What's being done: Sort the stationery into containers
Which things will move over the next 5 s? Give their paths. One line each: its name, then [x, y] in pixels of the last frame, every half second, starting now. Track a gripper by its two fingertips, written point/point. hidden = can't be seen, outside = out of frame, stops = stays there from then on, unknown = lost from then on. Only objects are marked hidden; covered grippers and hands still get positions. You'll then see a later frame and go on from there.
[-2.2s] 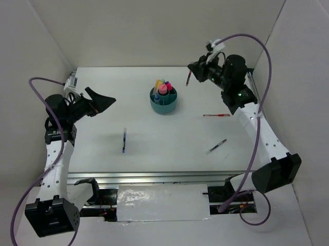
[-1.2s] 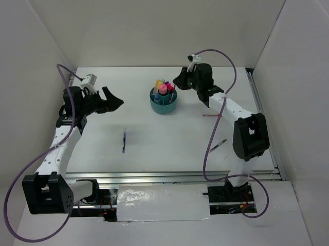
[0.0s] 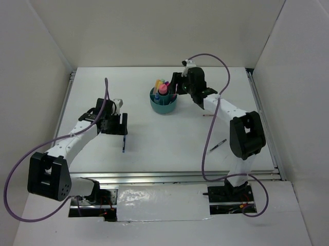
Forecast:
blue pen: [124, 140] [124, 140] [132, 128] [144, 114] [151, 110] [156, 109] [175, 92] [175, 94] [173, 97] stops
robot's left gripper: [113, 132]/[127, 133] [118, 145]/[125, 146] [127, 141]/[127, 141] [145, 117]/[145, 117] [149, 121]/[149, 121] [136, 113]/[147, 118] [117, 105]/[130, 105] [113, 104]/[127, 104] [112, 104]/[126, 104] [120, 108]/[131, 110] [126, 112]/[136, 115]
robot's right gripper: [167, 87]/[177, 86] [184, 72]/[194, 71] [184, 85]/[192, 83] [158, 105]/[164, 100] [150, 104]/[155, 102] [156, 98]/[157, 97] [180, 75]/[182, 75] [178, 80]/[180, 80] [176, 84]/[185, 84] [211, 100]/[214, 97] [216, 143]/[217, 137]

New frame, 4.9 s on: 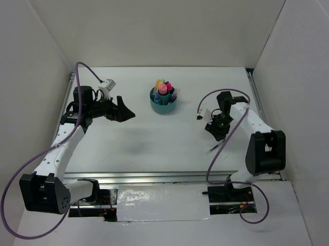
black pen: [216, 147] [216, 147] [209, 151] hidden hidden [193, 97] [178, 93] [176, 93] [172, 98] stops
robot's right gripper: [217, 141]/[219, 136] [212, 153]/[211, 145] [209, 155]/[207, 146] [209, 153]/[208, 149] [194, 140]/[194, 139] [193, 87]/[194, 87] [185, 82]/[186, 82] [183, 81]/[184, 82] [174, 82]/[181, 85] [210, 83]/[215, 86] [226, 107]/[232, 113]

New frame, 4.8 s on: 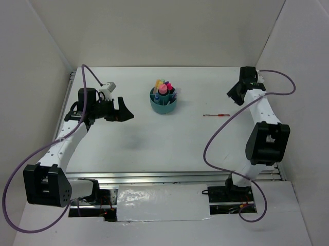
red pen with clear barrel: [216, 115] [216, 115] [216, 115] [216, 115] [216, 115] [219, 118] [219, 118] [211, 104] [189, 84] [177, 87] hidden
robot's left gripper: [121, 114]/[133, 115] [121, 115]/[133, 116] [121, 117]/[133, 118] [121, 117]/[133, 118] [122, 119]/[134, 118] [122, 119]/[134, 118] [122, 119]/[134, 119] [120, 119]/[132, 119] [118, 117]/[130, 117] [115, 116]/[128, 116] [114, 116]/[126, 116]
robot's right gripper: [230, 97]/[235, 102] [230, 107]/[237, 114] [228, 108]/[235, 114] [223, 110]/[230, 116] [221, 112]/[227, 117] [222, 114]/[224, 115] [222, 114]/[226, 116] [217, 107]/[217, 107] [200, 63]/[200, 63] [177, 78]/[177, 78] [178, 82]/[178, 82]

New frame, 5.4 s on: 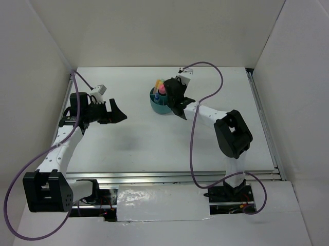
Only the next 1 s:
robot's left gripper: [114, 117]/[126, 116] [114, 117]/[126, 117] [106, 120]/[120, 119]
robot's right gripper: [178, 84]/[178, 84] [164, 87]/[178, 90] [205, 82]/[223, 79]

